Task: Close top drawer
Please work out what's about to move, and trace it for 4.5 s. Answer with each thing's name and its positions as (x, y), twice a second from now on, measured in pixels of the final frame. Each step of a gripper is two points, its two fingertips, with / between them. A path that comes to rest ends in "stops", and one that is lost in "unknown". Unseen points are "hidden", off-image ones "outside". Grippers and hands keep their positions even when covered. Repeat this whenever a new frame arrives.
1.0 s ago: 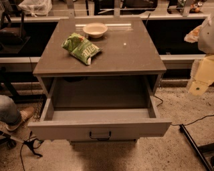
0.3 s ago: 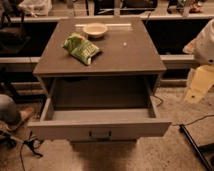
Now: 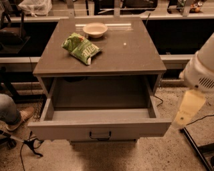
grey drawer with black handle: (100, 108) (100, 108) (100, 108) (100, 108) (100, 108) (100, 103) (100, 98) (100, 96) (100, 92) (99, 88)
robot gripper with yellow fingers: (173, 122)/(178, 128) (167, 129)/(173, 134) (165, 128)/(171, 133) (160, 131)/(166, 135) (149, 137)/(154, 142) (139, 134)/(143, 139) (135, 130)/(139, 135) (133, 125)/(137, 130) (131, 117)/(135, 122) (125, 110)/(129, 114)

